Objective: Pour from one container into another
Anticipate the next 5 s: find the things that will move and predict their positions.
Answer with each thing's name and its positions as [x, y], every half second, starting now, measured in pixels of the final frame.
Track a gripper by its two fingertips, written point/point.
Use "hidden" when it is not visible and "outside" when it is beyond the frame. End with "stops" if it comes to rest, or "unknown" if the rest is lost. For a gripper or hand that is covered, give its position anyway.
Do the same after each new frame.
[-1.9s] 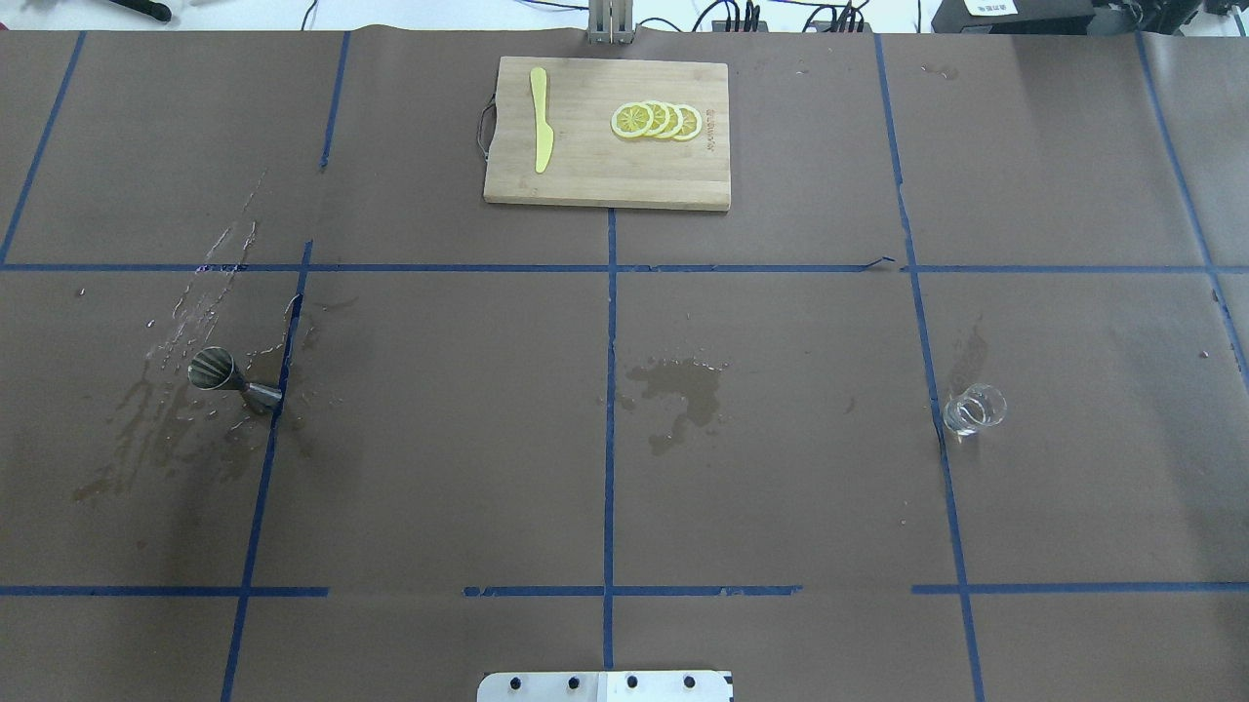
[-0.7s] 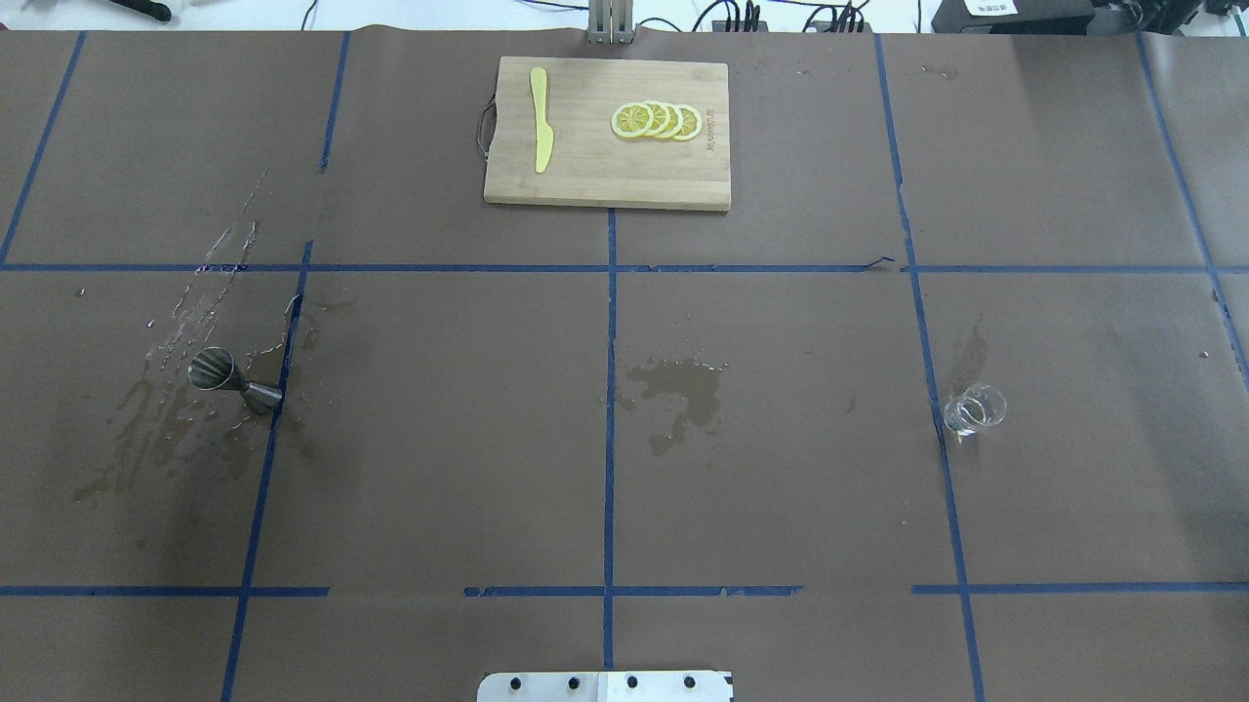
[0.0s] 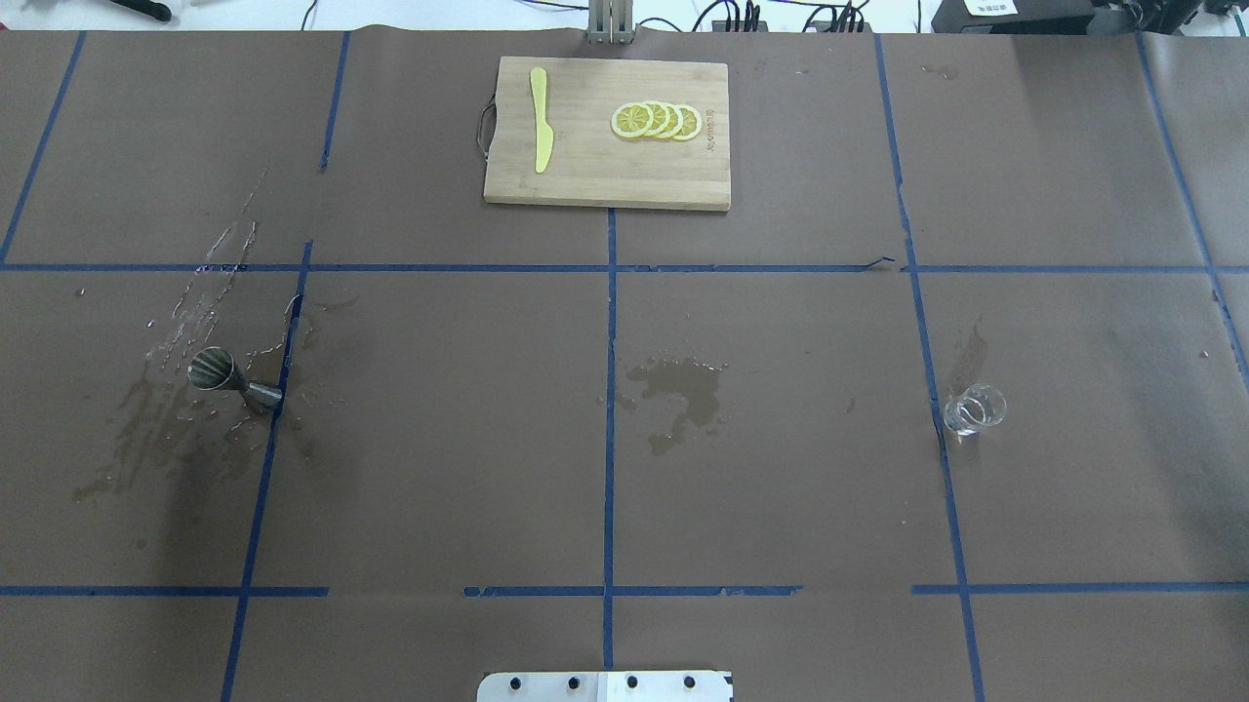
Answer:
robot's left gripper: outside outside outside/[9, 170] [114, 210]/[174, 240] [172, 279]/[241, 304] [180, 328]/[255, 351] [180, 340]/[254, 362] [200, 359]/[270, 376] [215, 370]/[280, 384] [237, 368]/[268, 375] [239, 370]/[266, 376]

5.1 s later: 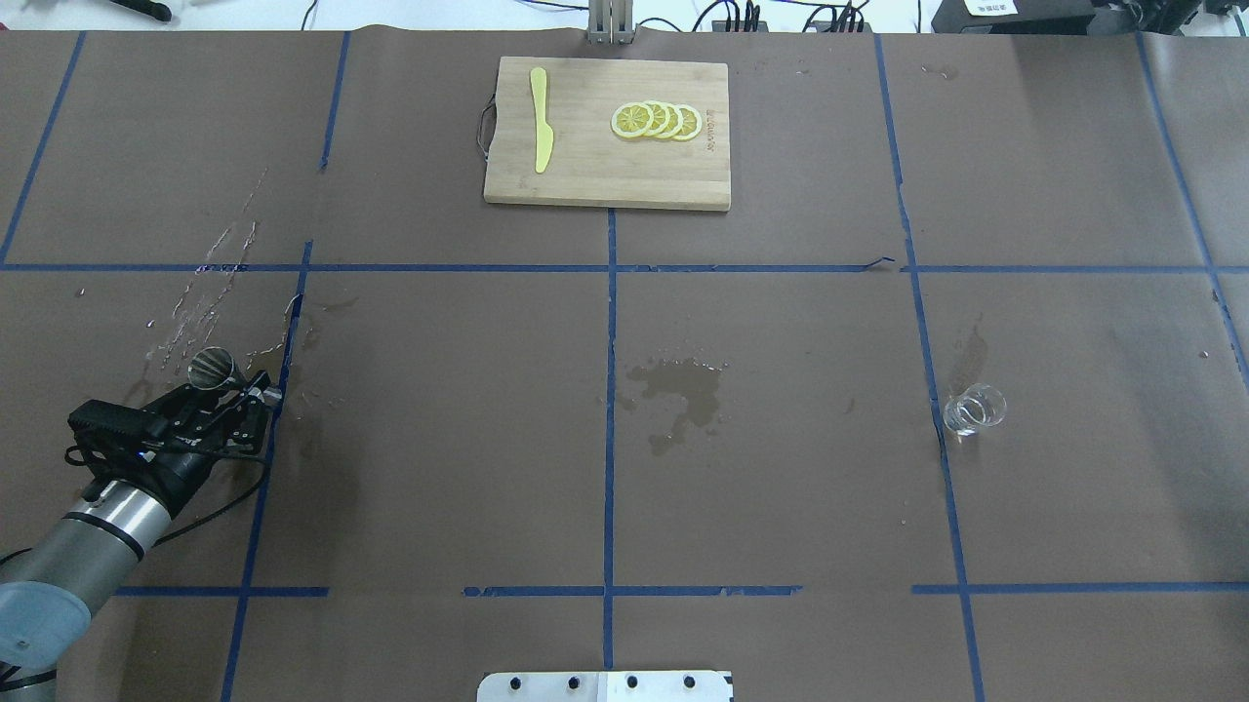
steel jigger: [232, 380] [232, 380] [232, 379] [243, 379] [259, 380] [275, 382] [349, 339] [445, 280] [555, 270] [632, 287] [650, 304]
robot's left gripper: [238, 371]/[265, 377] [236, 371]/[264, 378] [241, 372]/[261, 377] [245, 367]/[260, 371] [252, 360]/[266, 366] [288, 375]/[301, 386] [362, 349]/[369, 365] [463, 286]/[468, 303] [572, 251]/[577, 267] [641, 303]/[645, 320] [654, 316]/[659, 333]

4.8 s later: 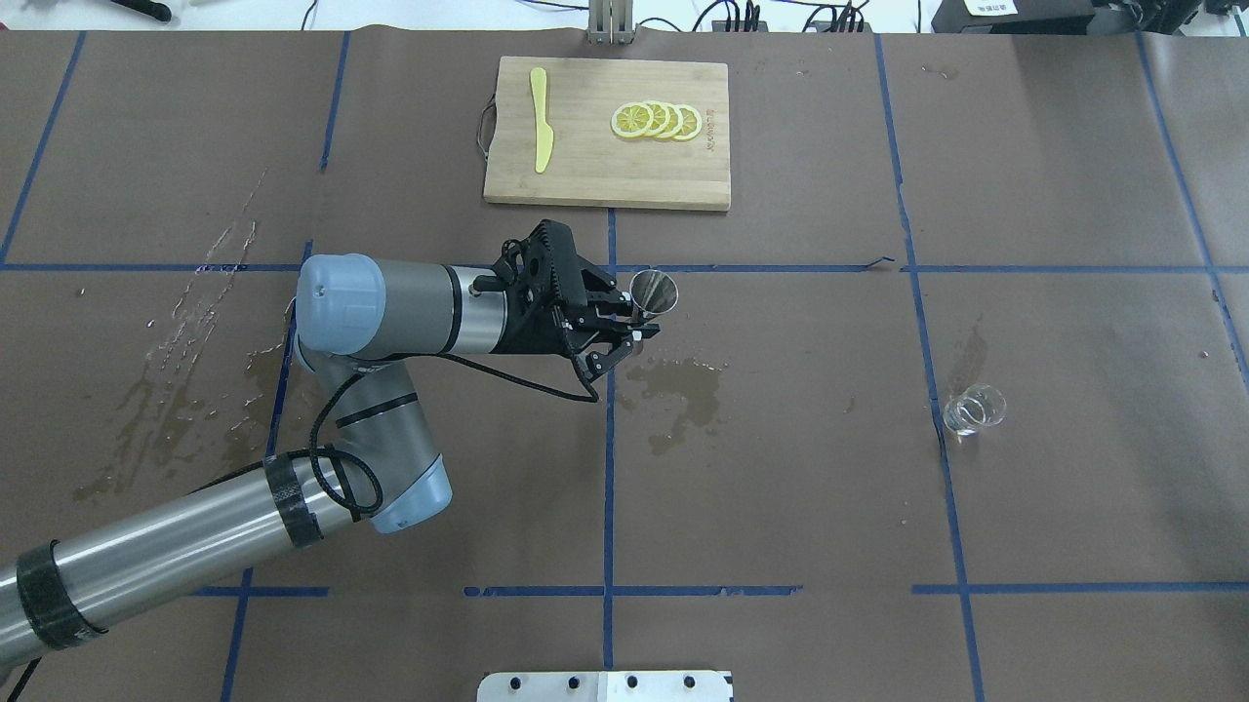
robot's right gripper: outside [1212, 187]/outside [1063, 231]/[1142, 251] [993, 305]/[1072, 320] [963, 356]/[1043, 363] [959, 379]/[1040, 381] [953, 382]/[1032, 383] [939, 384]/[1016, 386] [944, 389]/[1020, 391] stops

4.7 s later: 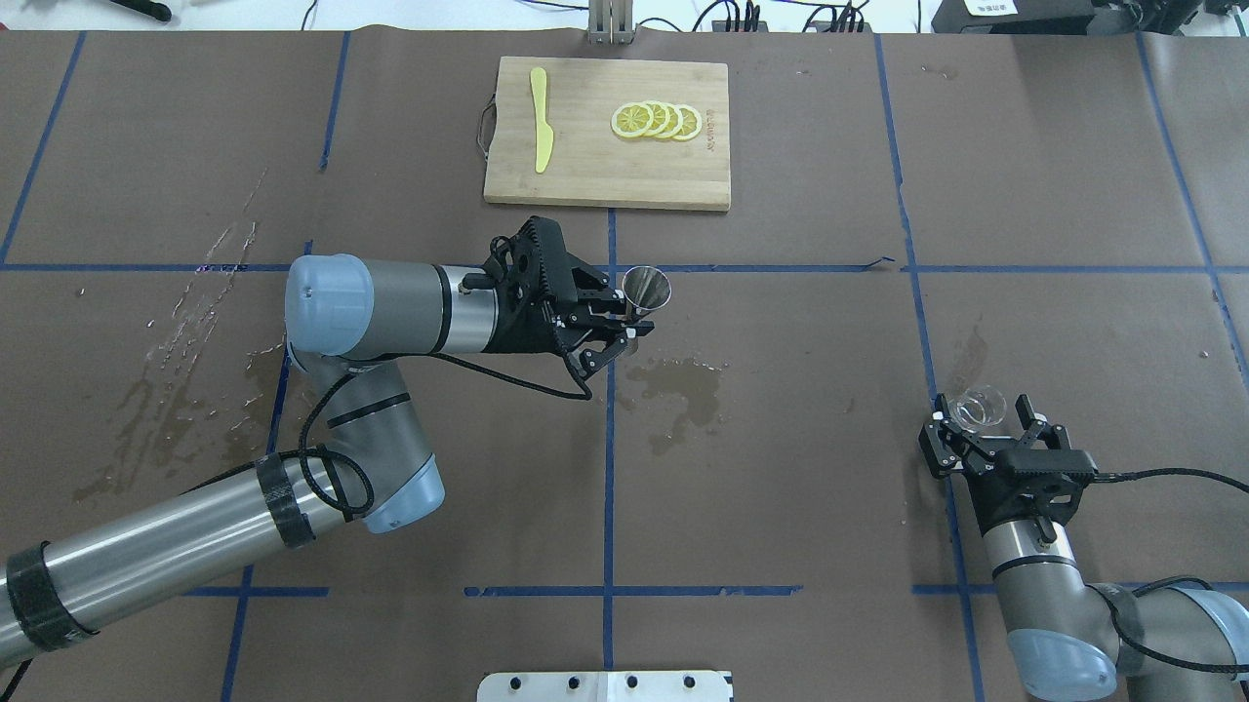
steel jigger: [644, 300] [644, 300] [644, 300] [643, 300] [641, 300] [640, 302] [636, 306] [630, 311] [626, 317] [624, 323] [623, 331]
small clear glass cup: [974, 409] [974, 409] [974, 409] [974, 409] [976, 409] [976, 407] [968, 400] [958, 393] [938, 385] [883, 372] [818, 339]
robot's left gripper: [648, 313]/[653, 329] [648, 313]/[653, 329] [648, 313]/[653, 329] [647, 313]/[651, 330] [645, 313]/[649, 330] [645, 314]/[650, 331] [645, 314]/[649, 331] [637, 319]/[641, 336] [632, 324]/[635, 342] [629, 328]/[632, 346] [629, 340]/[632, 358]
robot's right gripper: [939, 394]/[1015, 396] [935, 393]/[1010, 395] [937, 393]/[1006, 395] [936, 392]/[994, 393] [940, 392]/[989, 392] [944, 387]/[985, 388] [935, 378]/[975, 379] [917, 368]/[960, 364] [907, 366]/[951, 358] [839, 357]/[883, 348] [782, 322]/[827, 310]

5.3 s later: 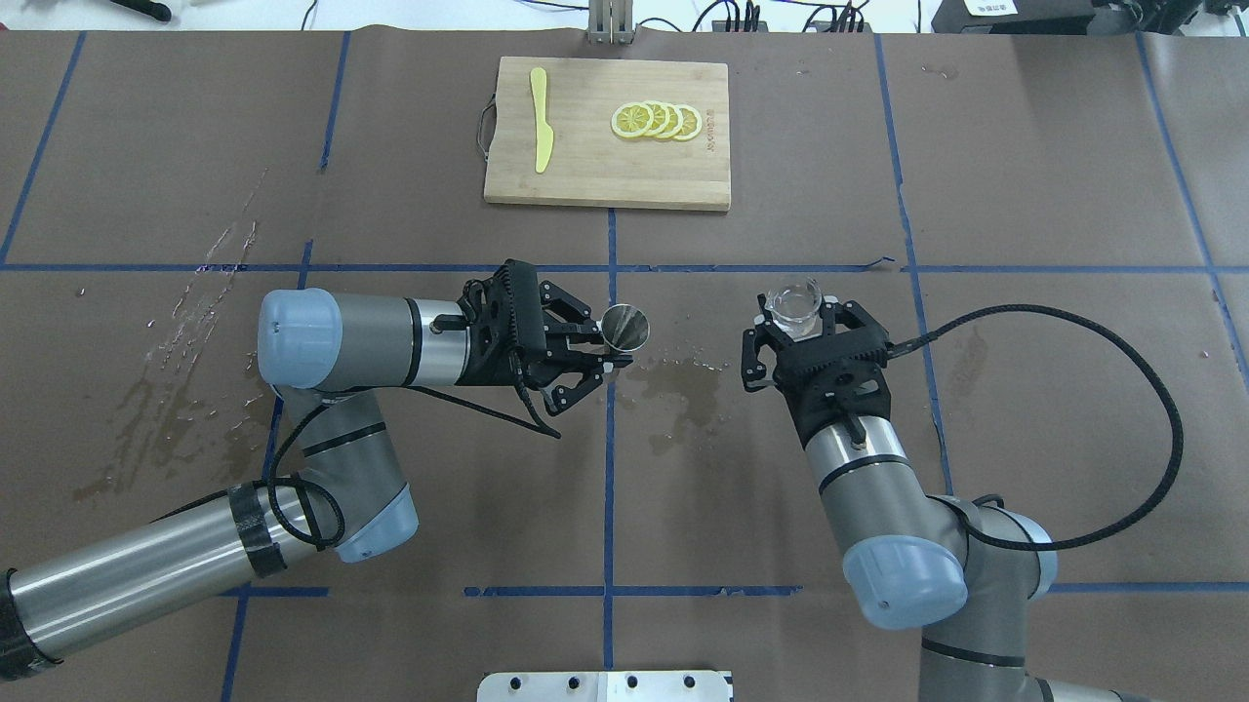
small clear glass cup: [792, 308] [744, 269] [731, 265] [715, 285] [696, 292] [676, 299] stops
robot's right gripper: [759, 291]/[803, 279] [715, 257]/[760, 243] [706, 255]/[751, 239] [693, 276]/[737, 258] [674, 291]/[718, 270] [660, 290]/[702, 268] [665, 288]/[705, 265] [672, 285]/[710, 261] [670, 286]/[707, 261] stops

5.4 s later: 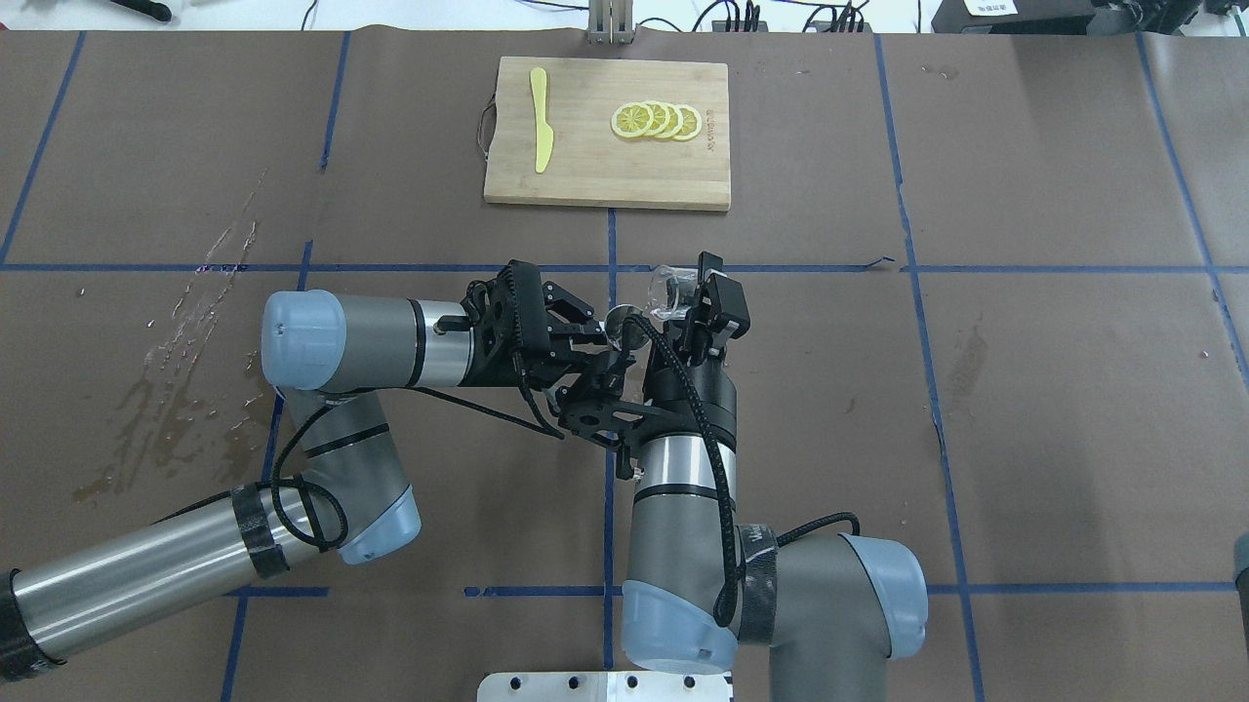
steel jigger: [624, 337] [624, 337] [624, 336] [624, 335] [624, 335] [621, 331] [610, 316] [600, 301] [573, 283] [523, 257] [437, 261]
small clear glass cup: [673, 293] [673, 293] [673, 294] [674, 294] [679, 292] [687, 286] [698, 273] [709, 260] [719, 252] [726, 252] [730, 253]
robot's left gripper: [632, 345]/[635, 363] [632, 344]/[635, 362] [632, 344]/[635, 362] [632, 344]/[635, 361] [632, 343]/[635, 361] [632, 342]/[635, 360] [628, 333]/[632, 351] [618, 316]/[622, 333] [593, 290]/[597, 308] [538, 264]/[543, 281] [451, 271]/[455, 288]
robot's right gripper: [681, 278]/[706, 250] [683, 279]/[706, 250] [683, 281]/[705, 251] [683, 282]/[703, 252] [676, 277]/[702, 246] [683, 277]/[716, 248] [682, 266]/[721, 238] [700, 245]/[741, 218] [711, 239]/[751, 211] [718, 240]/[758, 213] [723, 242]/[763, 215]

